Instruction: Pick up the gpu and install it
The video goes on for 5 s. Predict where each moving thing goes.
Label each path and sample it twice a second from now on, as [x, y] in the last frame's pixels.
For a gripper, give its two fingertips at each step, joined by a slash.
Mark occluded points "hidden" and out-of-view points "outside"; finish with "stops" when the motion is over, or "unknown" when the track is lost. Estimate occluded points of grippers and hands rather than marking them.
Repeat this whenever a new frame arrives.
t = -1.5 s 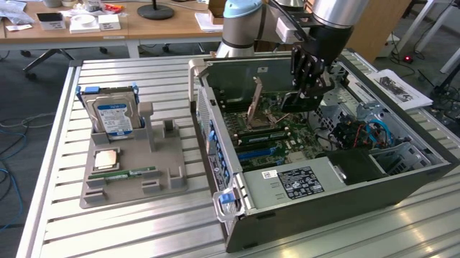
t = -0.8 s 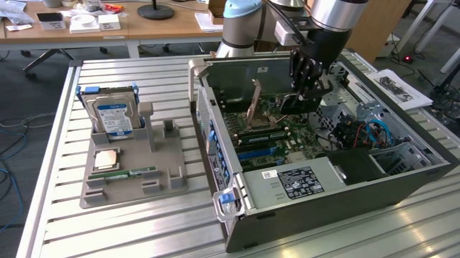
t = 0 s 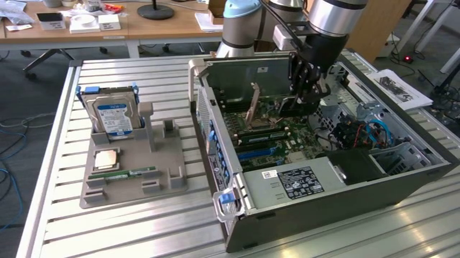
black graphics card with metal bracket: [283, 108] [282, 110] [281, 112] [279, 113] [279, 114] [279, 115] [279, 115] [279, 116] stops
robot gripper: [297, 102]/[295, 100] [296, 105]/[294, 102] [295, 107]/[293, 104] [294, 108]/[292, 105] [293, 109]/[292, 106] [293, 110]/[292, 107] [293, 110]/[292, 107] [293, 111]/[292, 108] [292, 112]/[291, 110] stops

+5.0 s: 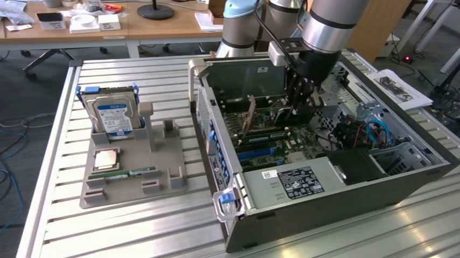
black graphics card with metal bracket: [277, 119] [276, 120] [275, 121] [274, 122] [273, 123] [274, 124] [274, 125] [274, 127] [273, 129] [272, 130] [271, 132]
robot gripper: [291, 115]/[290, 112] [290, 115]/[288, 113] [288, 116]/[287, 113] [287, 117]/[286, 114] [286, 118]/[285, 115] [287, 119]/[286, 116] [288, 120]/[286, 117] [288, 122]/[286, 119] [287, 124]/[285, 121] [286, 126]/[284, 124] [285, 129]/[283, 126]

